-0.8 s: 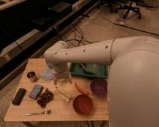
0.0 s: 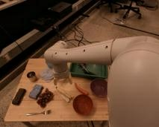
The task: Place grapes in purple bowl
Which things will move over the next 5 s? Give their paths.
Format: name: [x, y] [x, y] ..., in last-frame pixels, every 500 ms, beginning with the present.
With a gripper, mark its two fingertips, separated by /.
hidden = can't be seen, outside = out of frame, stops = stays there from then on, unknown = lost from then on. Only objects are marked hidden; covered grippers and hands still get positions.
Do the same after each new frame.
bunch of dark red grapes: [45, 98] [45, 98] [45, 98] [45, 98] [45, 98] [45, 98] [45, 98] [46, 98] [51, 95] [52, 89] [67, 90]
robot's right gripper: [55, 84]/[71, 82] [55, 84]/[71, 82] [54, 83]/[69, 81] [45, 80]/[60, 78] [41, 83]/[56, 81] [41, 92]/[55, 87] [40, 96]/[53, 91] [45, 96]/[50, 94] [48, 90]/[49, 90] [50, 83]/[51, 82] [63, 82]/[64, 82]

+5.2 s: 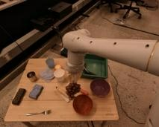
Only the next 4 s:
bunch of dark red grapes: [73, 90] [71, 90] [73, 89] [87, 79] [93, 82] [101, 87] [104, 89] [107, 89] [107, 88]
robot's right gripper: [72, 81]/[73, 81] [73, 81]/[74, 81] [75, 80]/[76, 80] [86, 73]/[87, 73] [96, 75]/[97, 75] [102, 81]/[103, 81] [104, 81]/[107, 82] [102, 78]/[115, 83] [103, 76]/[120, 83]

